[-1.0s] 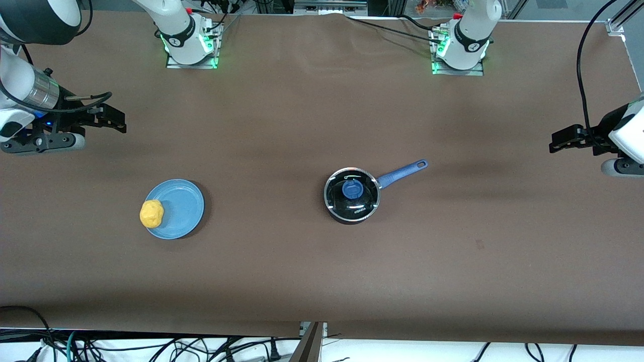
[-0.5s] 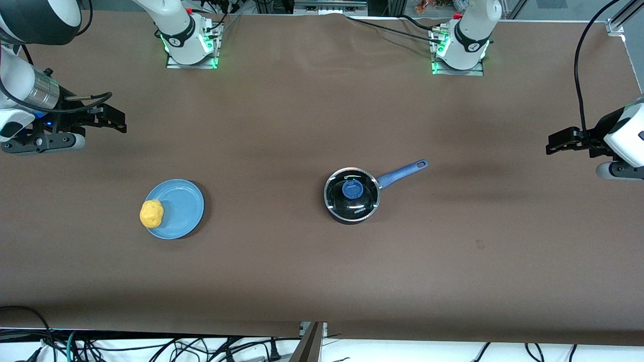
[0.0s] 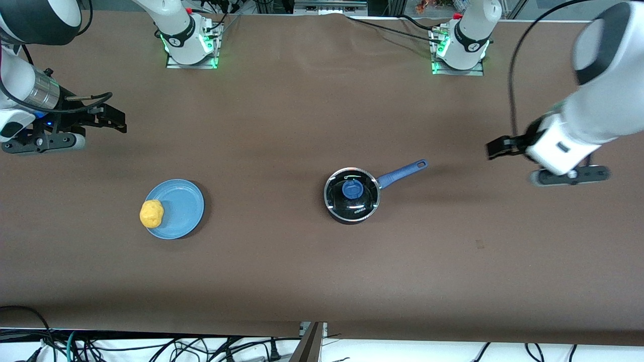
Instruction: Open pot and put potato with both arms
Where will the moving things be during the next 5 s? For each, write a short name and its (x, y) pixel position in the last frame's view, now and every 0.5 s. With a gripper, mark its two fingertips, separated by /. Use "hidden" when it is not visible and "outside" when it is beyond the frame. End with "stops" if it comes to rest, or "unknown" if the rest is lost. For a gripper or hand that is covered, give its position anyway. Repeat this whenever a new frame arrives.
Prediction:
robot's left gripper: (490, 156)/(528, 153) (393, 190)/(426, 183) (351, 200)/(381, 193) (341, 197)/(370, 191) (341, 198)/(369, 192) stops
robot's right gripper: (85, 133)/(123, 130) (86, 133)/(123, 130) (86, 133)/(123, 130) (85, 133)/(123, 130) (85, 133)/(123, 130) (98, 149)/(133, 146) (117, 186)/(148, 180) (127, 205)/(155, 201) (136, 211)/(162, 207) stops

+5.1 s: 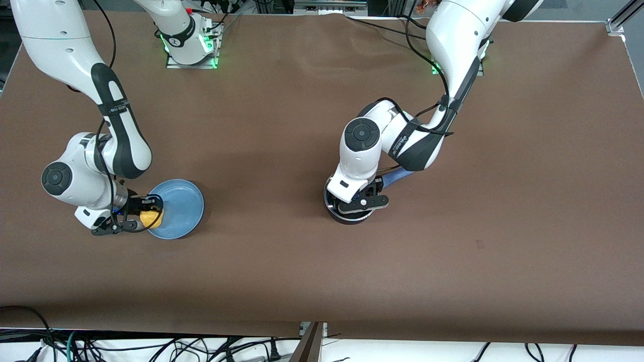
yellow potato: (151, 213) (152, 216) (158, 211) (179, 198) (232, 183) (306, 176) (343, 179) (359, 200) stops
glass lid with blue knob: (352, 194) (352, 194) (350, 194) (356, 193) (408, 202) (497, 211) (513, 207) (511, 202) stops
robot's left gripper: (342, 199)/(367, 195) (345, 198)/(363, 195) (346, 198)/(363, 195) (352, 196)/(369, 194) (405, 207)/(424, 208) (494, 213)/(512, 217) (509, 208)/(526, 211) (507, 207)/(533, 209) (534, 197)/(566, 199) (556, 151)/(594, 151) (539, 141)/(577, 140)
robot's right gripper: (141, 213)/(159, 210) (142, 215)/(160, 212) (149, 208)/(167, 205) (170, 195)/(189, 194) (221, 178)/(240, 180) (298, 167)/(315, 171) (334, 168)/(351, 173) (329, 172)/(355, 179) (245, 174)/(278, 178) (139, 125)/(177, 122) (93, 104)/(132, 99)

